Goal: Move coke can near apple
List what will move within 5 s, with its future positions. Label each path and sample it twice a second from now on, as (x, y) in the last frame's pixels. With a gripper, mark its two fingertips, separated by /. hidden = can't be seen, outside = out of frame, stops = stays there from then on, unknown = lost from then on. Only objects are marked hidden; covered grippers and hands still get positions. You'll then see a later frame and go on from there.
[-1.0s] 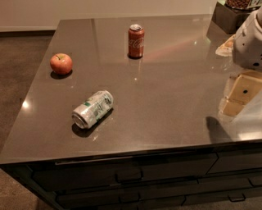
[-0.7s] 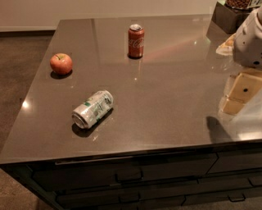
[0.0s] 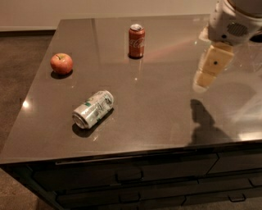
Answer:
red coke can: (136, 41) (136, 41) (136, 41) (136, 41) (136, 41) (136, 41) (136, 41) (131, 39) (126, 36) (112, 33) (97, 36)
robot gripper: (198, 89)/(201, 38) (172, 60)/(185, 17) (150, 43)/(167, 11) (140, 42)/(156, 17) (133, 42)/(150, 22) (128, 43)/(144, 26) (124, 44)/(139, 30) (122, 41)/(131, 29) (121, 37)/(124, 28) (108, 35)/(111, 25) (93, 39)/(96, 28)

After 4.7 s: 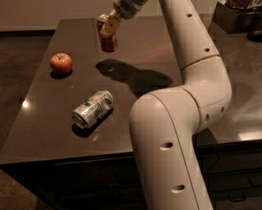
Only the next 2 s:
red coke can: (107, 33) (92, 37) (84, 42) (83, 47) (88, 50)
robot gripper: (103, 36)/(106, 26) (89, 40)/(92, 30) (81, 45)/(84, 34) (80, 50)/(83, 39) (85, 53)/(88, 42)

